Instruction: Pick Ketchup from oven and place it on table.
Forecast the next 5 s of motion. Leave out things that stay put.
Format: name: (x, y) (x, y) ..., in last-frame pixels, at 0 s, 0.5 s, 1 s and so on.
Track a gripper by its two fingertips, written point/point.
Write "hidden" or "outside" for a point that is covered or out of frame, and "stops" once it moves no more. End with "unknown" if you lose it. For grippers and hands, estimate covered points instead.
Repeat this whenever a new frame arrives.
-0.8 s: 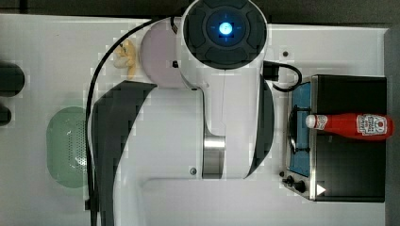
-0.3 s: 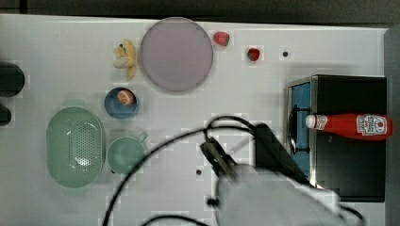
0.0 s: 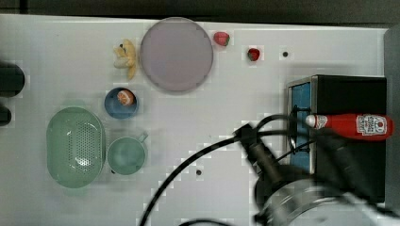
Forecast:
red ketchup bottle: (352, 125) (352, 125) (352, 125) (352, 125) (347, 131) (344, 134) (348, 129) (344, 123) (295, 113) (221, 111) (191, 126)
gripper: (275, 184)/(248, 138) (301, 163)/(287, 124) (347, 159)/(341, 121) (393, 152)/(392, 116) (366, 149)/(367, 118) (362, 147)/(363, 118) (366, 137)/(367, 115) (376, 136)/(374, 111) (324, 109)/(313, 81) (230, 93)/(211, 72) (202, 112)/(186, 92)

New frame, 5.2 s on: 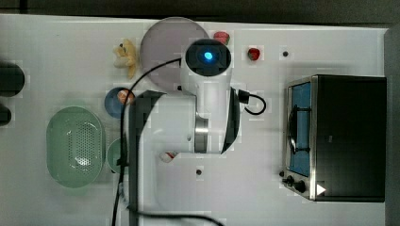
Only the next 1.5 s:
red ketchup bottle: (191, 134) (198, 147) hidden hidden
gripper: (208, 124)/(194, 105) (216, 140)/(206, 125) (220, 143)/(207, 122) (213, 122)/(196, 96)

